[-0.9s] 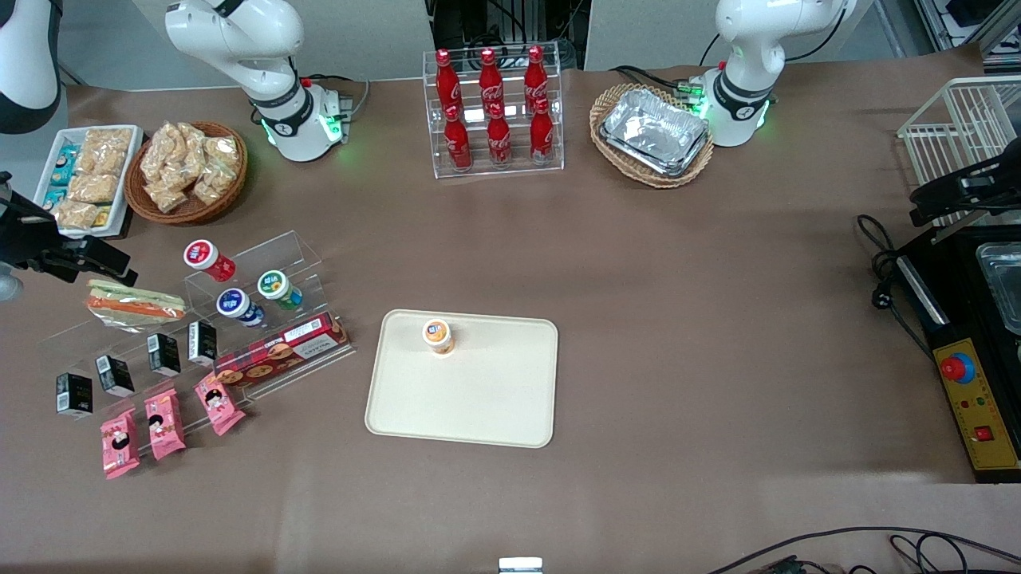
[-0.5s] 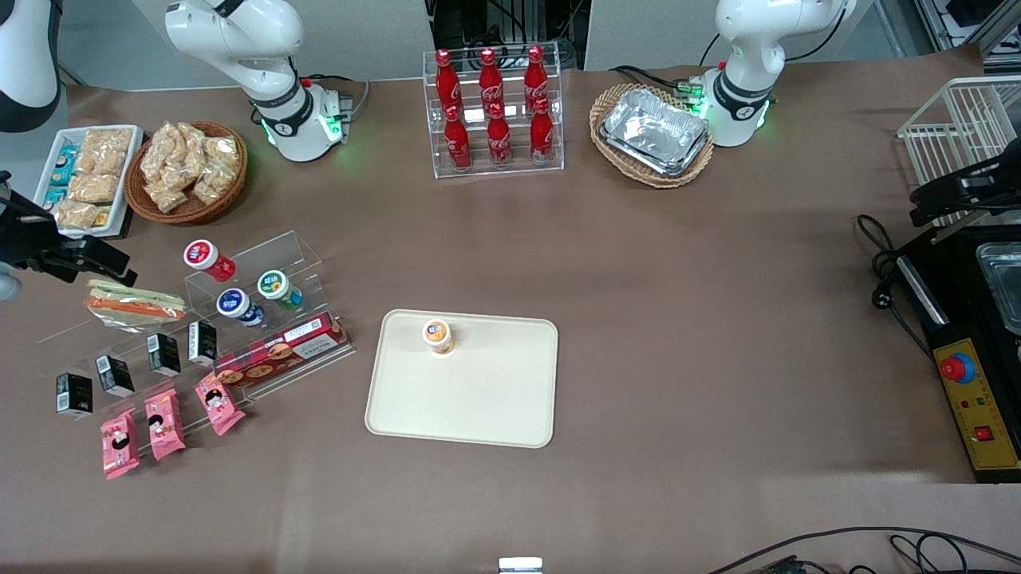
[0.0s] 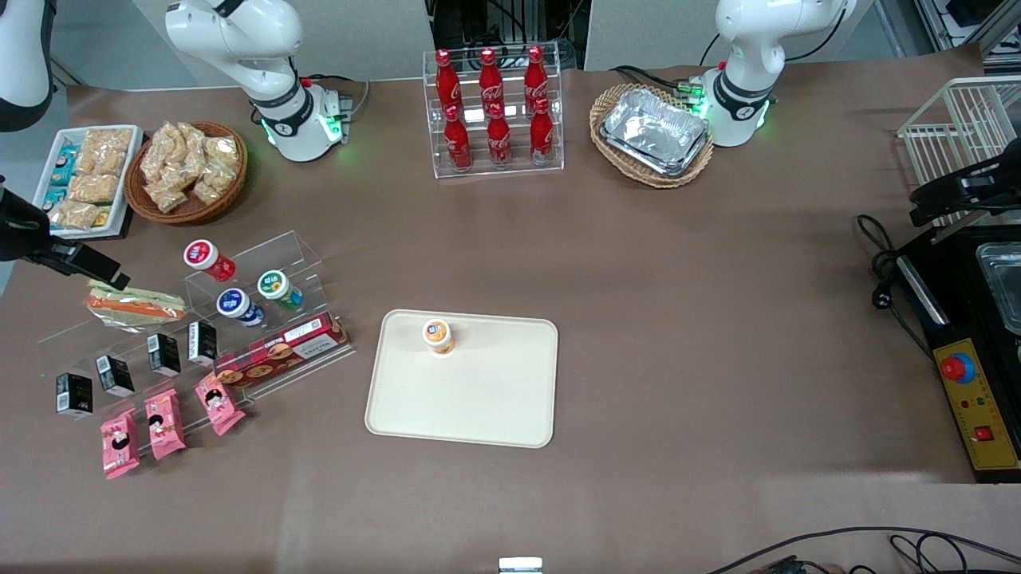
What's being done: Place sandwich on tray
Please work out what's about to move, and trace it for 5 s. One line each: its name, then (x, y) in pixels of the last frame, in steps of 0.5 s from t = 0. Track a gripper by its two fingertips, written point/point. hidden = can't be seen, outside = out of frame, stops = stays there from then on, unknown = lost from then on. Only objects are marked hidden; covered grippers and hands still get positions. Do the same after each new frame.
wrapped sandwich: (136, 303) (136, 303) (136, 303) (136, 303) (136, 303) (136, 303) (136, 303) (137, 304) (137, 304) (140, 311) (111, 297)
gripper: (80, 270)/(127, 284) (68, 250)/(94, 286) (80, 243)/(84, 292) (92, 251)/(87, 302) (93, 274)/(78, 324) (112, 283)/(95, 331) (115, 282)/(96, 329) (124, 280)/(105, 323) (138, 285)/(121, 321) (135, 304)/(129, 316) (100, 290)/(99, 300)

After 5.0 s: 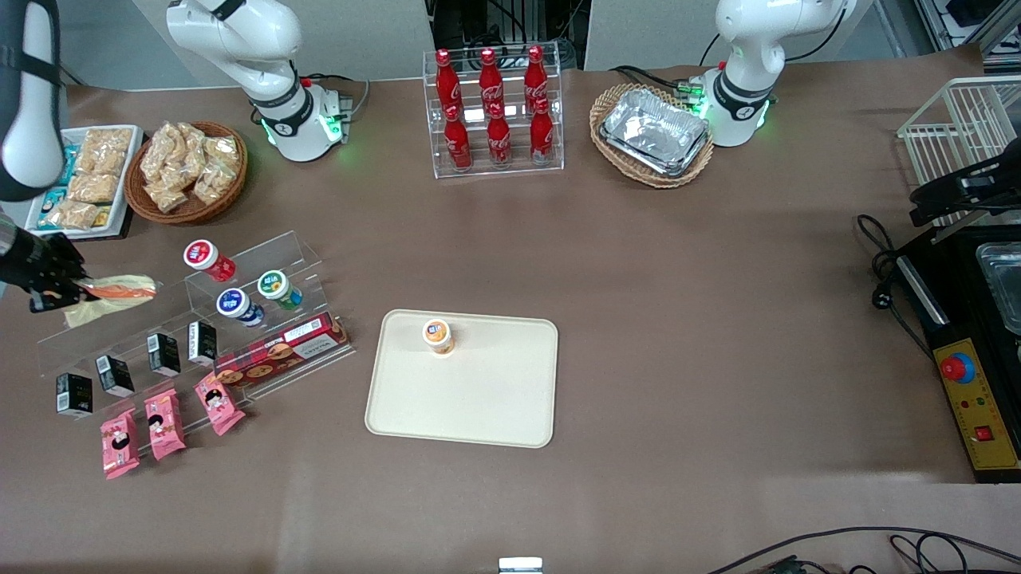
wrapped sandwich: (110, 297) (157, 298) (255, 293) (337, 321) (416, 351) (456, 381) (454, 400) (450, 404) stops
gripper: (99, 290)/(98, 300) (140, 290)/(141, 299) (243, 283)/(243, 294) (331, 311)/(330, 321) (402, 346)/(400, 355) (450, 376)/(448, 385) (449, 393)/(447, 402) (445, 393)/(437, 417) (449, 388)/(433, 430) (413, 377)/(400, 425) (277, 331)/(291, 381)

